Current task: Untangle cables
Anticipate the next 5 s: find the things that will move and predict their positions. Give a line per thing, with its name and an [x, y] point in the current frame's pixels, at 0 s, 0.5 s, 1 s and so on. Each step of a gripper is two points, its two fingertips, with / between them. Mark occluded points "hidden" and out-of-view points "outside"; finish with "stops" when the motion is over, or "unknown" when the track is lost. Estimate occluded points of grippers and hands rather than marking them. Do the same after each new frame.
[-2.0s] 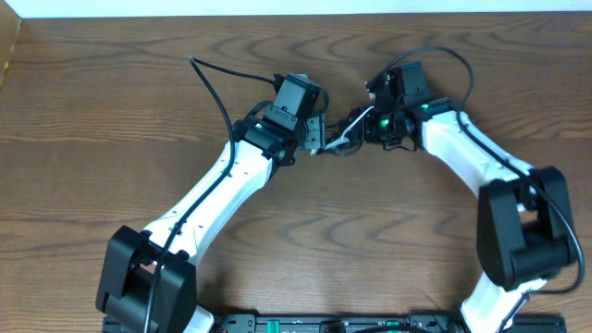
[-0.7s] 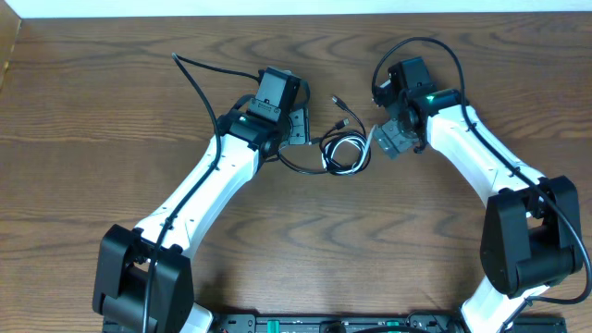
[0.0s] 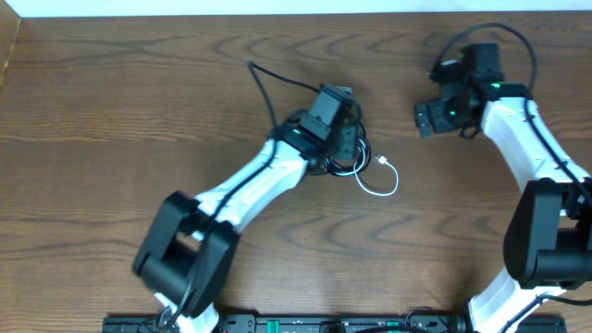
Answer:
white cable: [357, 164] [358, 165] [359, 166] [350, 134] [332, 111] [315, 115] [312, 122] [311, 110] [308, 88] [309, 85] [291, 98]
loose black cable: [331, 151] [324, 149] [319, 148] [333, 124] [330, 108] [310, 116] [302, 119] [311, 108] [324, 97] [320, 92] [299, 102]
coiled black cable: [346, 148] [346, 148] [346, 148] [347, 121] [336, 99] [320, 104] [318, 108] [320, 100] [321, 91] [349, 94] [375, 108]
robot's left gripper: [333, 133]/[357, 138] [356, 148]/[373, 151] [362, 156]/[372, 158] [375, 136]/[377, 136] [334, 88]/[335, 88] [322, 96]/[323, 96] [319, 100]/[321, 100] [314, 94]/[316, 93] [279, 66]/[281, 65] [252, 56]/[253, 56] [244, 61]/[246, 61]
robot's right gripper: [419, 120]/[460, 110] [415, 115]/[453, 110] [414, 114]/[452, 109] [403, 109]/[436, 103] [386, 88]/[399, 85] [337, 83]/[348, 82] [319, 87]/[323, 88] [342, 99]/[342, 99] [382, 105]/[382, 105] [439, 110]/[439, 110] [477, 108]/[485, 113]

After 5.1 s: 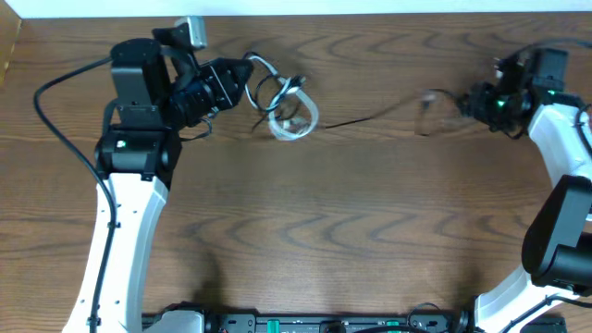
white cable: [287, 102] [296, 105] [305, 108] [315, 109] [349, 104] [339, 102] [324, 123] [316, 158] stops
loose black cable: [294, 105] [296, 110] [299, 116] [302, 121] [326, 108] [311, 106] [297, 124] [291, 151] [305, 148] stops
coiled black cable: [379, 111] [363, 117] [348, 123] [337, 125] [354, 113] [359, 102] [359, 118] [358, 152] stops
robot's left gripper: [250, 66]/[251, 65] [280, 59]/[281, 59] [301, 64]/[302, 64] [309, 65]/[310, 64] [298, 70]/[299, 70] [270, 121]/[272, 121] [240, 145]/[242, 145] [240, 160]/[242, 159] [284, 123]/[312, 126] [300, 139]/[330, 148] [237, 115]/[274, 121]
robot's right gripper: [454, 99]/[473, 106] [381, 85]/[390, 81] [313, 92]/[321, 93] [313, 96]/[313, 96] [370, 97]/[370, 97] [367, 77]/[367, 77] [400, 53]/[400, 53] outside [490, 20]/[518, 21] [488, 21]/[518, 22] [486, 28]/[517, 30]

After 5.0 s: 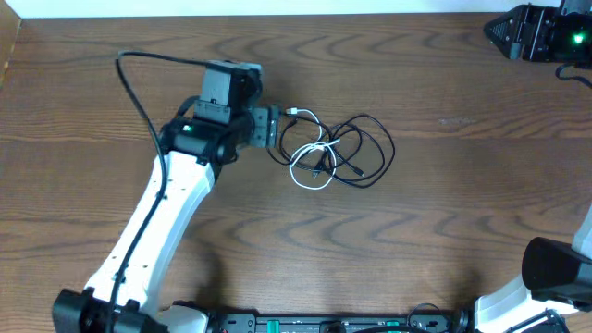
white cable: [314, 155] [314, 155] [314, 154] [306, 124] [299, 94] [284, 96] [267, 105] [254, 113] [240, 117] [226, 122] [226, 126]
loose black cable: [307, 148] [307, 148] [309, 149] [304, 148] [299, 146] [295, 150] [292, 154] [293, 154] [295, 157] stops
coiled black cable: [358, 152] [358, 152] [358, 152] [353, 152] [348, 152] [345, 155] [344, 157] [345, 159] [346, 162] [347, 165] [348, 167]
robot's left gripper: [237, 115]/[274, 121] [295, 111]/[327, 126] [312, 143]/[324, 151] [319, 78]/[320, 79] [275, 14]/[277, 15] outside outside outside outside outside outside
robot's right gripper: [486, 28]/[517, 30] [485, 31]/[516, 33] [485, 32]/[516, 34] [439, 36]/[469, 34] [369, 62]/[398, 56] [357, 75]/[383, 68] [329, 95]/[351, 83] [337, 129]/[365, 114] [391, 133]/[423, 125] [296, 129]/[306, 114] [269, 116]/[260, 92]

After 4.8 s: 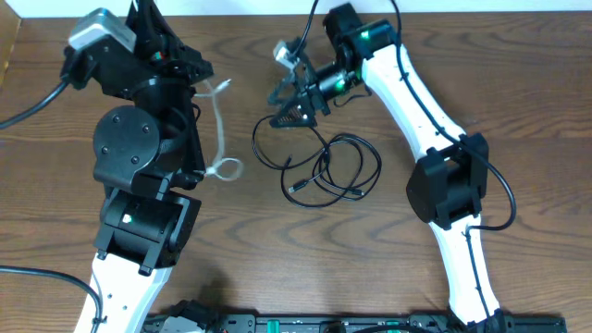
white cable: [218, 125] [229, 127] [231, 123] [258, 109] [418, 53] [536, 32] [547, 69] [561, 85] [561, 93] [563, 102] [564, 106]
robot's left gripper: [143, 2]/[145, 1] outside outside [191, 15]/[201, 8] [185, 51]/[219, 28] [193, 72]/[229, 50] [198, 76]/[234, 55] [205, 96]/[241, 76] [226, 105]/[262, 91] [261, 127]/[295, 126] [252, 147]/[265, 147]
robot's right gripper: [273, 122]/[270, 102] [254, 124]/[238, 98] [233, 121]/[221, 101] [245, 89]/[245, 89] outside outside outside [562, 30]/outside outside [471, 37]/[514, 40] [429, 46]/[472, 43]

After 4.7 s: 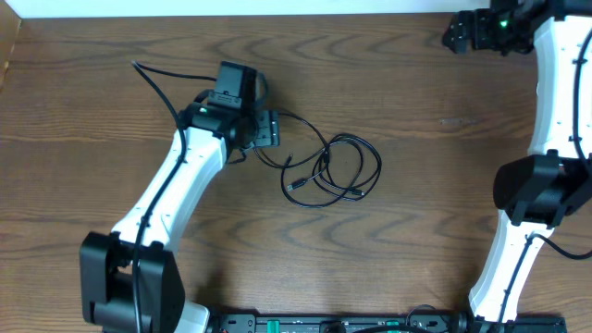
loose black cable: [298, 160] [298, 159] [297, 157] [274, 129] [252, 108] [238, 109] [236, 116] [239, 100] [273, 28] [319, 60] [318, 76]
coiled black cable: [348, 167] [348, 167] [348, 167] [337, 160] [337, 161] [336, 164] [334, 165] [333, 164] [339, 161] stops
robot's left gripper: [241, 133]/[274, 132] [255, 145]/[264, 145] [260, 135]/[261, 135] [223, 44]/[225, 43] outside outside outside [179, 3]/[181, 2] [190, 21]/[192, 21] [268, 51]/[269, 50] [303, 43]/[304, 43]
robot's right gripper: [444, 40]/[487, 38] [420, 48]/[462, 44] [407, 50]/[448, 44] [369, 56]/[407, 46] [333, 73]/[367, 58] [304, 121]/[319, 99] [249, 157]/[252, 121] [240, 95]/[240, 95] outside [367, 54]/[369, 53] [350, 90]/[367, 72]

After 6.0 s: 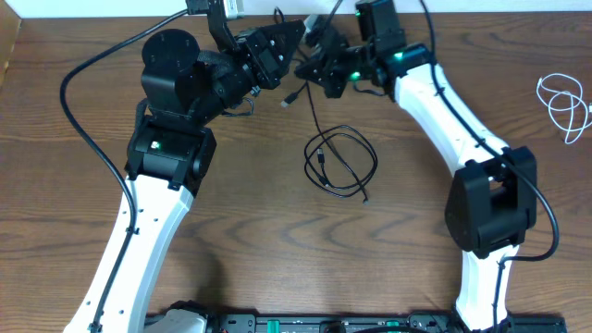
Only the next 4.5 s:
loose black cable: [316, 106] [386, 97] [497, 124] [581, 148] [562, 159] [551, 166] stops
robot's left gripper: [299, 25]/[300, 25] [292, 39]/[307, 37] [291, 40]/[307, 39] [291, 40]/[307, 39] [291, 40]/[307, 39] [291, 51]/[308, 50] [237, 109]/[255, 103] [186, 125]/[203, 115] [186, 129]/[203, 119] [186, 132]/[204, 122]
robot's right gripper: [294, 74]/[294, 74] [426, 3]/[426, 3] outside outside outside outside [412, 71]/[445, 68] [307, 151]/[335, 136] [296, 174]/[326, 163] [314, 161]/[315, 161]

